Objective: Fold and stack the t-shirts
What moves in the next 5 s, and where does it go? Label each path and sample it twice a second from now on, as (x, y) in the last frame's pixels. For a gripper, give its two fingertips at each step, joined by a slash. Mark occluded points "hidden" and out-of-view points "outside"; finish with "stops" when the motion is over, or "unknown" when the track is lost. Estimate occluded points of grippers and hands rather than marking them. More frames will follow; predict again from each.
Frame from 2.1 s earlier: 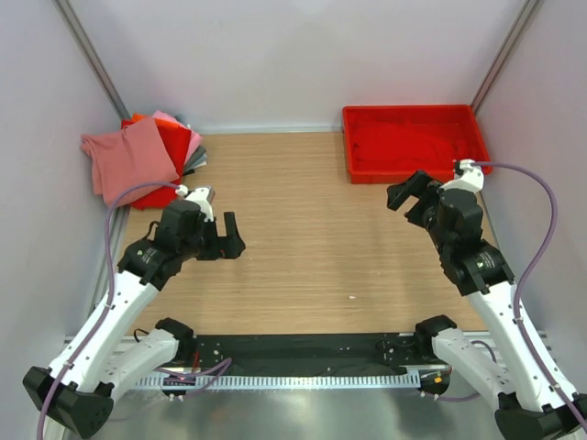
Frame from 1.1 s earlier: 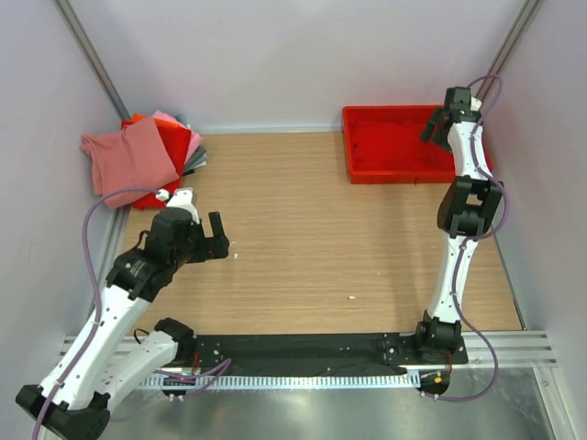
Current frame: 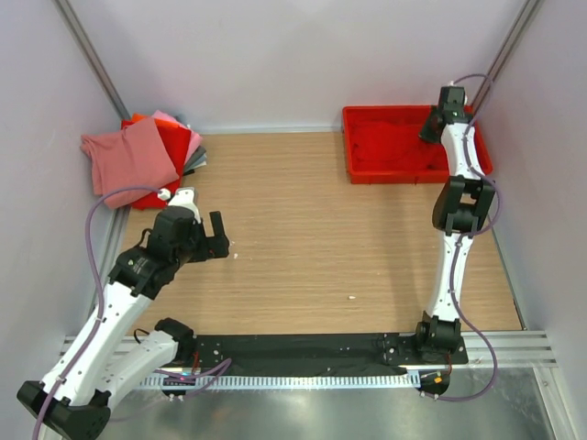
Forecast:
red t-shirt: (405, 145) (399, 124) (378, 228) (378, 230) (377, 230) (357, 227) (292, 226) (286, 228) (286, 228) (294, 196) (311, 206)
robot's left gripper: (194, 245)/(228, 241) (192, 244)/(226, 240) (217, 245)/(251, 244) (276, 253)/(305, 253) (311, 243)/(313, 243) (264, 192)/(264, 192) (228, 265)/(228, 265) (227, 254)/(227, 254) (225, 251)/(225, 251) (199, 201)/(199, 201) (167, 186)/(167, 186)
robot's right gripper: (420, 137)/(421, 138) (429, 109)/(456, 121) (417, 207)/(447, 225) (403, 218)/(430, 236) (399, 217)/(427, 235) (401, 209)/(428, 227) (355, 224)/(385, 233) (327, 197)/(353, 199) (337, 209)/(340, 209) (361, 166)/(362, 166) (487, 156)/(488, 156)

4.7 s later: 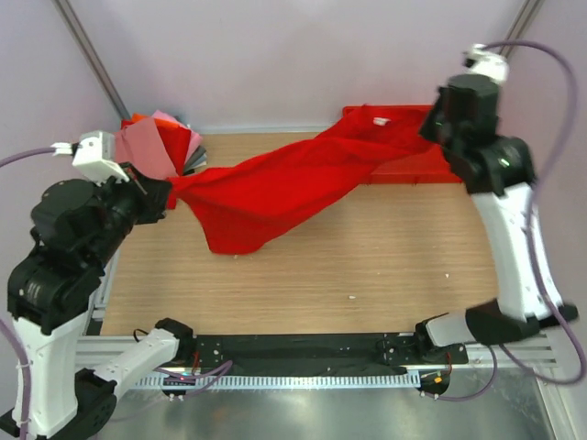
red t-shirt: (298, 179) (318, 222) (321, 256) (318, 276) (316, 288) (316, 287) (312, 281) (304, 265) (295, 257) (287, 250) (283, 230)
robot's left gripper: (172, 180)/(173, 180) (168, 195)/(168, 195) (192, 243)/(192, 243) (201, 260)/(201, 260) (208, 254)/(208, 254) (212, 254)/(212, 254) (211, 253)/(211, 253) (154, 250)/(155, 250) (47, 260)/(48, 260) (197, 170)/(231, 172) (196, 216)/(229, 212)
robot's right gripper: (428, 118)/(429, 118) (474, 171)/(475, 172) (414, 240)/(443, 258) (371, 244)/(394, 254) (349, 268)/(373, 272) (356, 278)/(378, 283) (362, 255)/(362, 255) (419, 225)/(419, 224) (538, 187)/(539, 186) (350, 127)/(379, 123) (366, 158)/(393, 155)

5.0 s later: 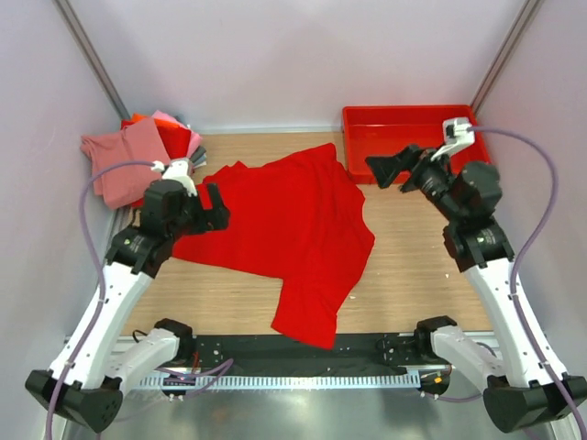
red t-shirt: (283, 229) (283, 229) (283, 229) (283, 229) (283, 229) (283, 229) (284, 229) (284, 230) (284, 230) (277, 223) (296, 228)
robot's left gripper: (196, 216)/(229, 212) (174, 252)/(200, 232) (165, 254)/(186, 230) (161, 253)/(177, 234) (173, 248)/(180, 240) (182, 239)/(182, 239) (180, 230)/(180, 230) (181, 234)/(181, 234) (183, 235)/(183, 235) (179, 225)/(179, 225) (151, 186)/(151, 186)
robot's right gripper: (366, 158)/(393, 156) (328, 286)/(357, 291) (318, 337)/(349, 336) (321, 341)/(344, 339) (332, 340)/(344, 339) (336, 337)/(344, 337) (308, 327)/(331, 326) (311, 341)/(337, 336) (317, 339)/(321, 338) (322, 295)/(323, 294) (418, 181)/(419, 180)

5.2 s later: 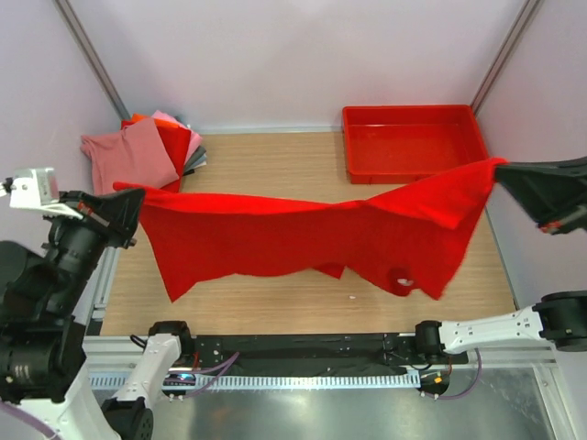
red t-shirt: (315, 236) (307, 273) (328, 297) (286, 279) (289, 274) (289, 274) (290, 268) (293, 258) stops
robot's left gripper: (143, 184)/(143, 184) (62, 214)/(62, 214) (111, 188)/(111, 188) (191, 209)/(200, 202) (175, 201)/(200, 181) (180, 239)/(205, 221) (204, 248)/(226, 233) (203, 226)/(223, 213) (200, 214)/(224, 201) (196, 290)/(215, 273) (197, 297)/(213, 279)
robot's right gripper: (484, 163)/(484, 163) outside (585, 138)/outside (324, 124)/(349, 115) (317, 148)/(348, 140) (281, 175)/(308, 171) (288, 203)/(314, 200) (312, 184)/(338, 185) (315, 189)/(342, 188) (313, 224)/(343, 221) (312, 243)/(342, 238)

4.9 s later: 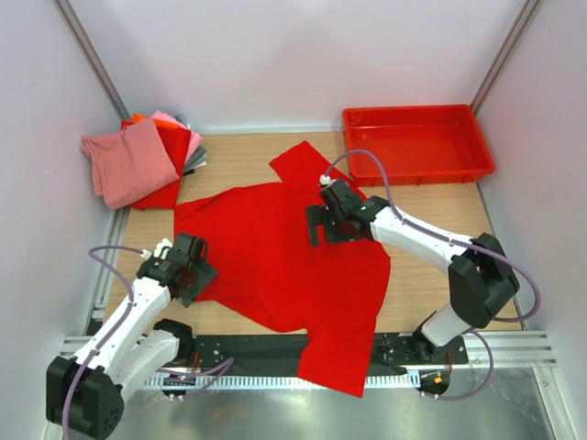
robot's left gripper: (196, 296)/(212, 278) (197, 311)/(213, 295) (203, 289)/(203, 289) (201, 300)/(203, 298) (195, 300)/(196, 299) (194, 301)/(195, 301) (194, 301)/(194, 301) (202, 278)/(202, 278) (210, 220)/(210, 220) (200, 204)/(200, 204) (189, 193)/(189, 193)
robot's right gripper: (312, 243)/(342, 238) (313, 248)/(343, 243) (311, 249)/(341, 245) (236, 211)/(260, 206) (200, 215)/(216, 215) (193, 196)/(210, 199) (203, 156)/(220, 162) (263, 127)/(288, 134) (325, 201)/(352, 206) (339, 207)/(367, 210) (340, 208)/(368, 212)

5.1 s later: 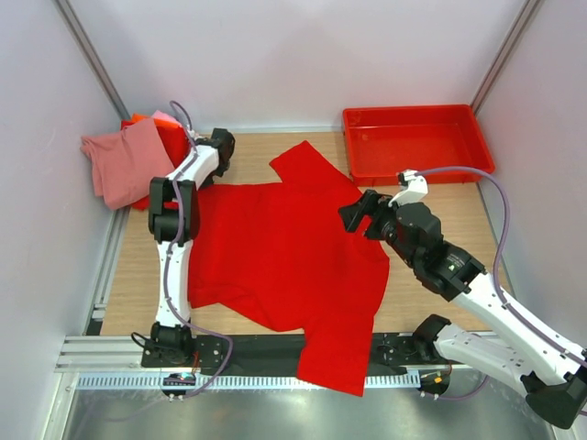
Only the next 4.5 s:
robot's left gripper: (186, 190)/(186, 190) (191, 219)/(208, 217) (207, 307)/(222, 298) (193, 308)/(208, 293) (195, 305)/(203, 298) (200, 302)/(215, 289) (212, 290)/(212, 290) (220, 289)/(220, 289) (202, 300)/(203, 300) (195, 292)/(196, 292)
robot's right gripper: (340, 209)/(369, 212) (343, 210)/(373, 213) (343, 221)/(374, 223) (346, 228)/(377, 230) (347, 231)/(378, 233) (350, 233)/(382, 235) (354, 236)/(387, 236) (351, 266)/(383, 273) (352, 339)/(385, 339) (332, 387)/(363, 377)

